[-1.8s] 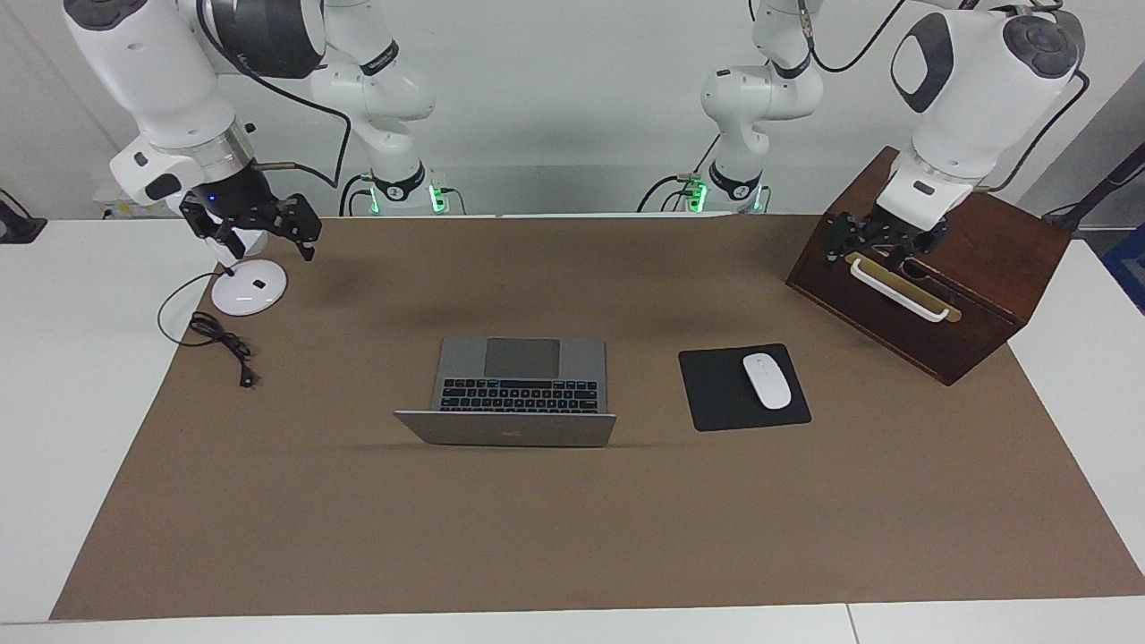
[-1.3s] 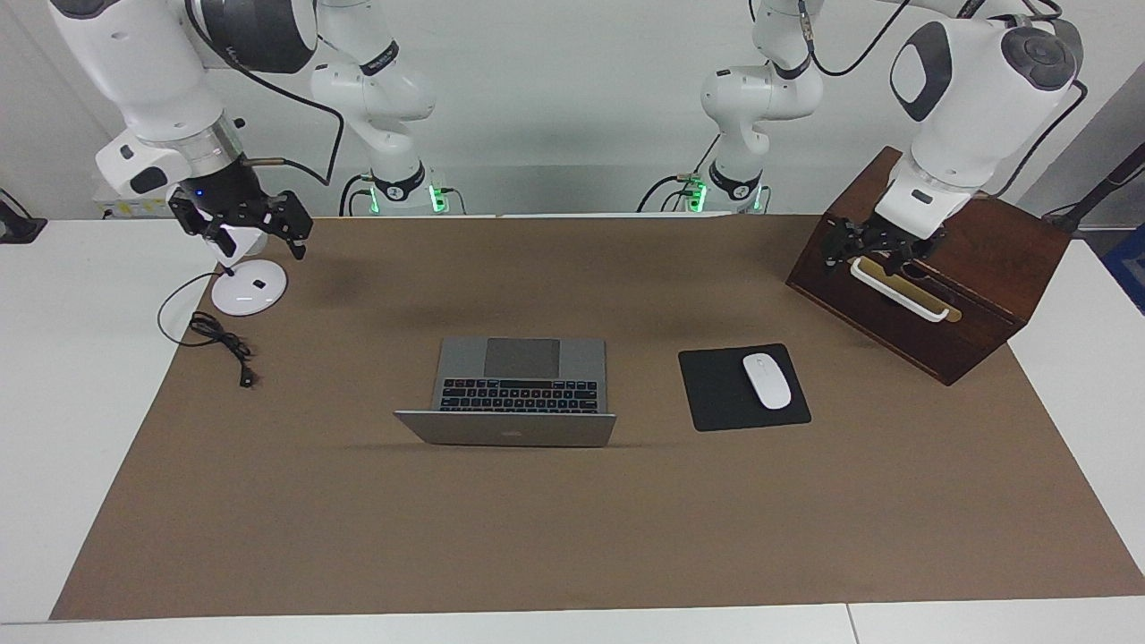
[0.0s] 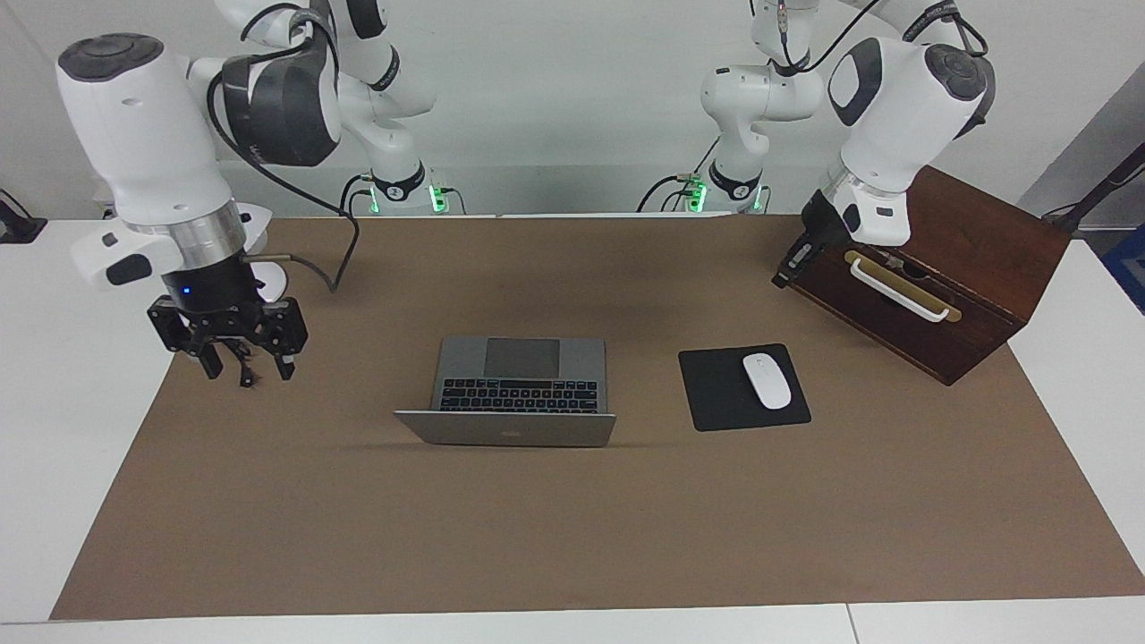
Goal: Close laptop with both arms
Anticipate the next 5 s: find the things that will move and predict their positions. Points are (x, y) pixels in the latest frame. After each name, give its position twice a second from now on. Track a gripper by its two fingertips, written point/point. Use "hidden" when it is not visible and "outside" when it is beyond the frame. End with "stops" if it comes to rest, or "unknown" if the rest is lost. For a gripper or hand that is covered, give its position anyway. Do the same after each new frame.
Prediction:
robot's left gripper: (780, 284)/(780, 283) (735, 303)/(735, 303) (688, 321)/(688, 321) (635, 333)/(634, 332) (612, 348)/(611, 348) (595, 355)/(595, 354) stops
robot's right gripper: (219, 374)/(286, 375) (275, 449)/(311, 451) (373, 468)/(373, 468) (417, 490)/(418, 490) (458, 492)/(459, 492) (492, 469)/(493, 469) (500, 445)/(501, 445) (501, 427)/(502, 427) (506, 411)/(507, 411) (500, 386)/(501, 386) (504, 372)/(505, 372)

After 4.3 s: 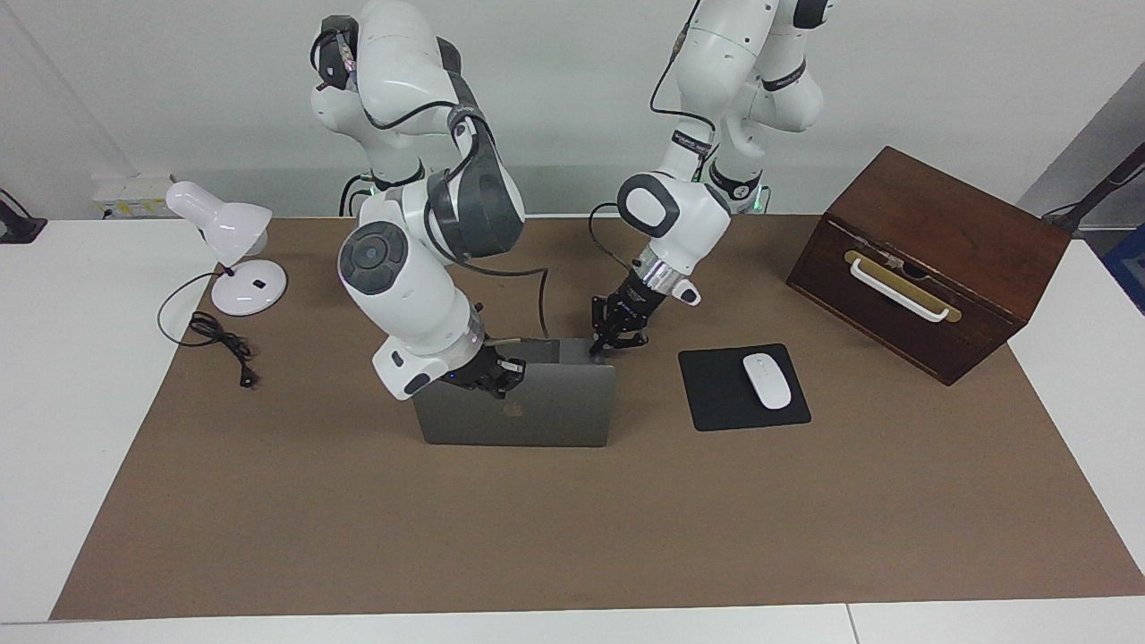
robot's right gripper: (500, 393)/(500, 393) (502, 376)/(502, 376) (504, 362)/(504, 362) (504, 372)/(505, 372) (503, 378)/(503, 378) (506, 383)/(506, 383) (507, 386)/(508, 386) (510, 388)/(511, 388) stops

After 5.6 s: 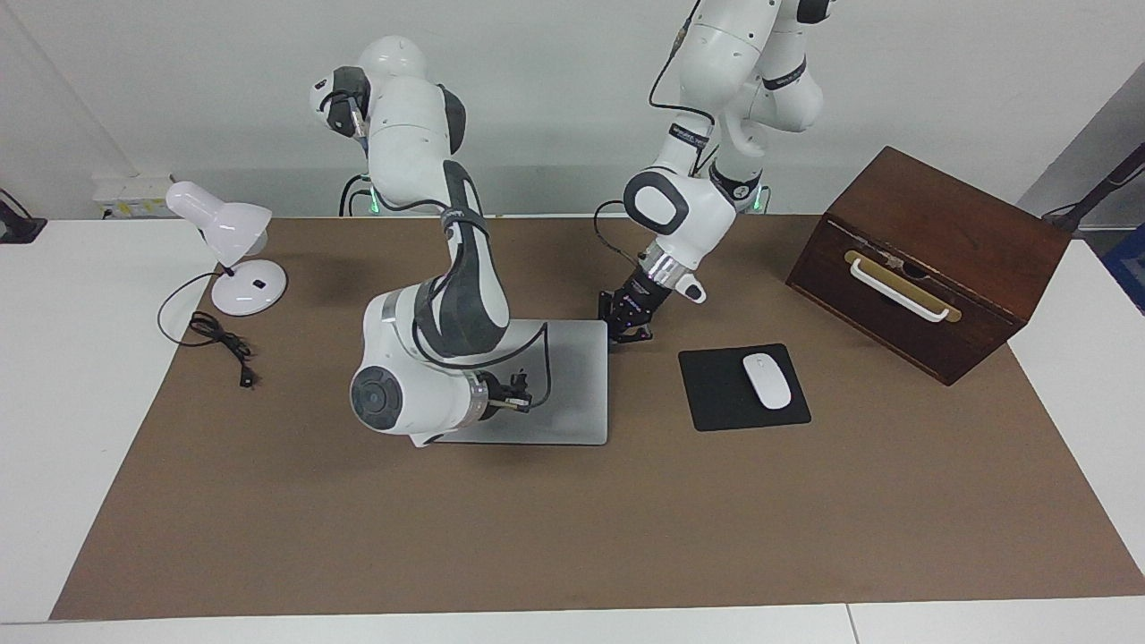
robot's left gripper: (600, 351)/(599, 351) (600, 351)/(599, 351) (600, 351)/(599, 351) (600, 351)/(599, 351) (600, 351)/(599, 351) (600, 351)/(599, 351) (600, 351)/(599, 351) (610, 356)/(610, 356) (624, 362)/(624, 362) (649, 374)/(648, 373) (675, 389)/(675, 388)
robot's right gripper: (518, 395)/(518, 395) (521, 395)/(522, 395) (522, 395)/(522, 396) (525, 397)/(525, 397) (525, 398)/(525, 398) (525, 398)/(525, 398) (526, 398)/(527, 398) (492, 381)/(492, 381) (415, 351)/(416, 352) (325, 299)/(326, 299) (268, 236)/(275, 236)

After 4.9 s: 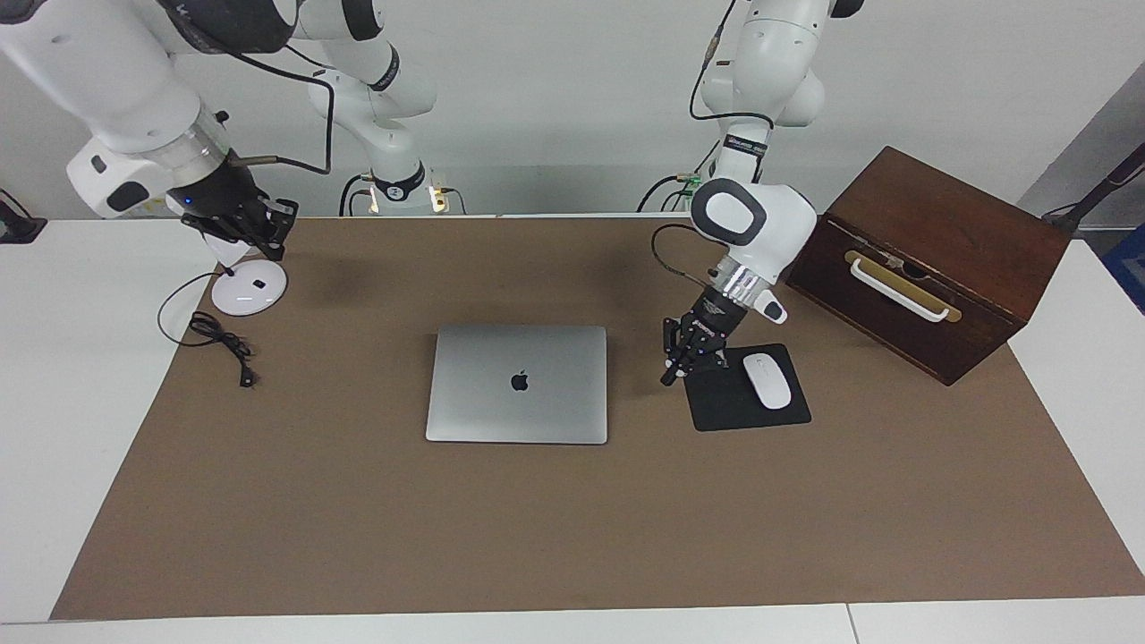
robot's left gripper: (669, 386)/(669, 385) (695, 396)/(695, 395) (717, 372)/(717, 372) (774, 331)/(779, 326) (819, 279)/(832, 272) (811, 260)/(856, 244) (805, 263)/(850, 247) (820, 253)/(870, 241) (817, 261)/(867, 249) stops
robot's right gripper: (277, 254)/(278, 254) (251, 197)/(286, 198) (242, 170)/(310, 171) (259, 183)/(328, 183) (272, 191)/(339, 190) (251, 213)/(316, 215) (204, 228)/(267, 230) stops

